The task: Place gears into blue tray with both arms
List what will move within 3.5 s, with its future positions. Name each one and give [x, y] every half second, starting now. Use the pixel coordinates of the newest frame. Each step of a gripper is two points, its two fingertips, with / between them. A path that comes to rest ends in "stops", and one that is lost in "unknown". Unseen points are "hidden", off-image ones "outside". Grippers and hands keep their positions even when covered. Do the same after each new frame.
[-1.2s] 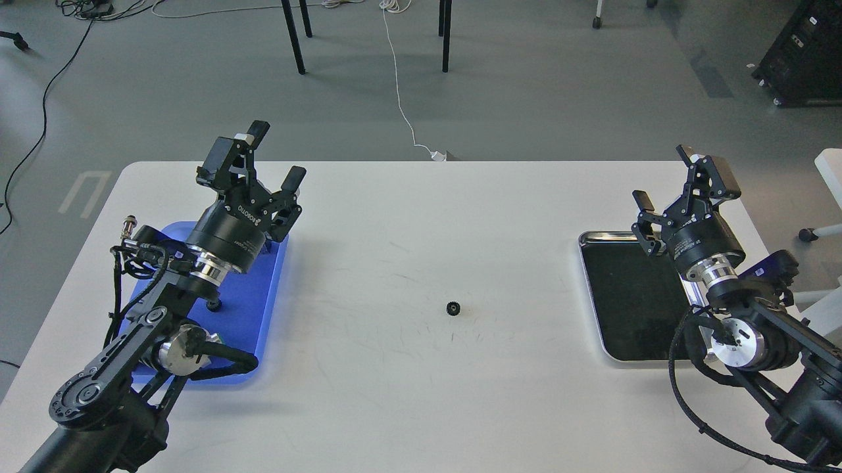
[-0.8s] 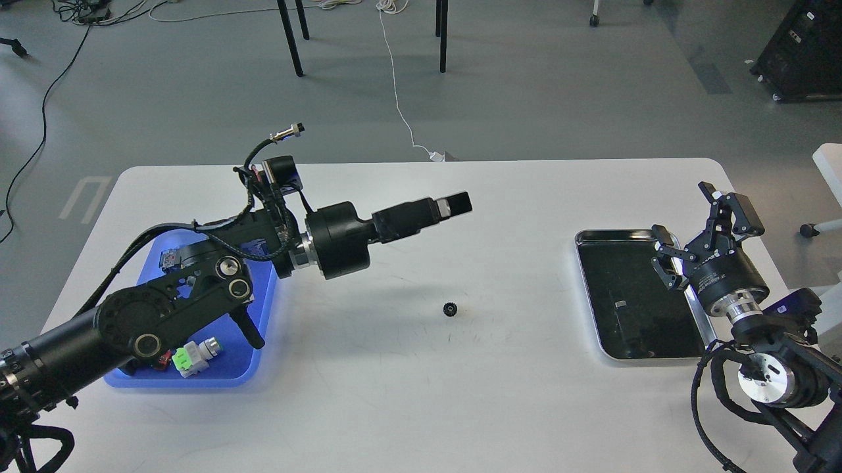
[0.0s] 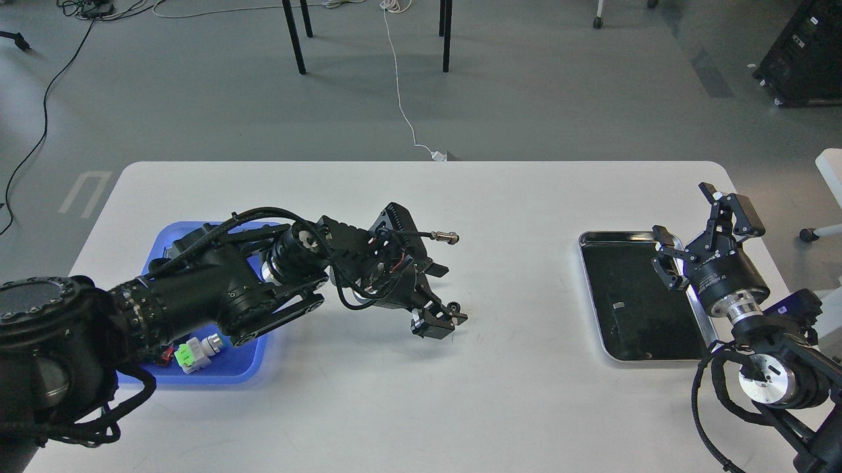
small black gear: [453, 309] [453, 309] [453, 309] [391, 276] [271, 266] [228, 280] [228, 282] hidden
robot's left gripper: [465, 318]/[447, 278] [464, 321]/[453, 295] [461, 314]/[459, 309] [419, 263]/[416, 256] [269, 269]/[265, 263] [241, 293]/[216, 264] [263, 226]/[227, 195] [297, 137]/[302, 173]
robot's right gripper: [703, 185]/[659, 223] [704, 185]/[660, 224] [705, 185]/[661, 224] [709, 183]/[664, 221] [705, 190]/[660, 228] [704, 198]/[660, 236] [705, 196]/[660, 234] [692, 163]/[645, 203]

